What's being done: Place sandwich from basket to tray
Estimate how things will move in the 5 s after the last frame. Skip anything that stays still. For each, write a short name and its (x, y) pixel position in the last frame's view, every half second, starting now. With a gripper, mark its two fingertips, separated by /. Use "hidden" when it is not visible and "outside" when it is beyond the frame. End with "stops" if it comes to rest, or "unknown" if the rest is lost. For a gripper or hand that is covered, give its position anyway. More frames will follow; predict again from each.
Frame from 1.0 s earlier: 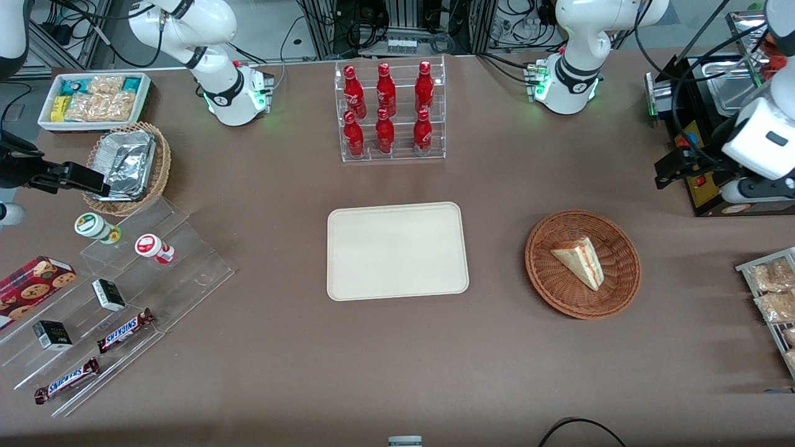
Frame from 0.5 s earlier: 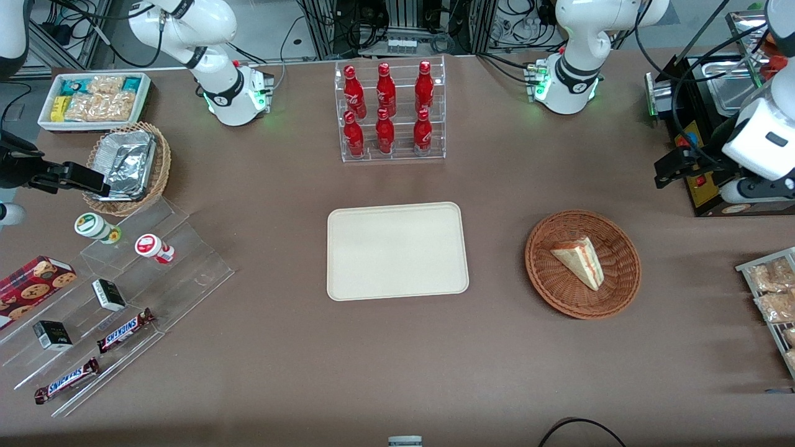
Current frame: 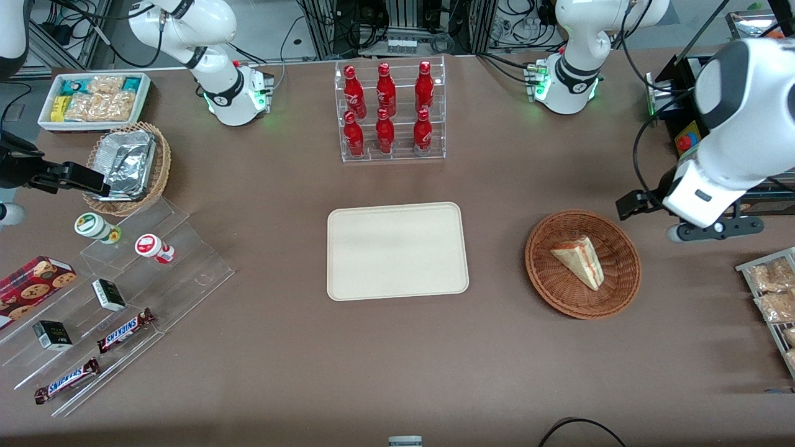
triangular sandwich: (580, 262) (580, 262) (580, 262) (580, 262) (580, 262) (595, 260) (573, 261) (478, 247) (416, 245) (400, 244) (397, 246)
gripper: (623, 216)/(668, 210) (599, 236)/(635, 223) (582, 246)/(611, 229) (572, 256)/(598, 238) (571, 257)/(588, 245) (588, 250)/(595, 245) (565, 242)/(571, 239) (471, 224)/(477, 223) (410, 227)/(415, 227) (399, 229)/(404, 229) (396, 233)/(401, 233)

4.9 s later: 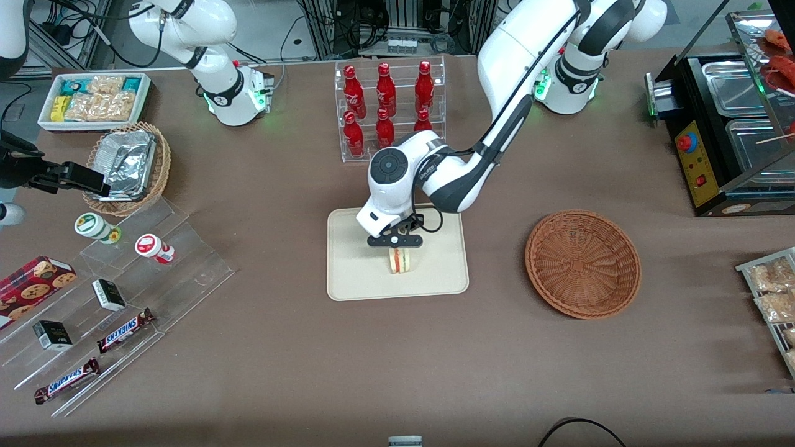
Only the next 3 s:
gripper: (396, 233)/(401, 233) (384, 234)/(407, 234) (412, 238)/(450, 228) (511, 229)/(555, 214) (612, 195)/(665, 193) (638, 177)/(693, 179) (641, 176)/(697, 179)

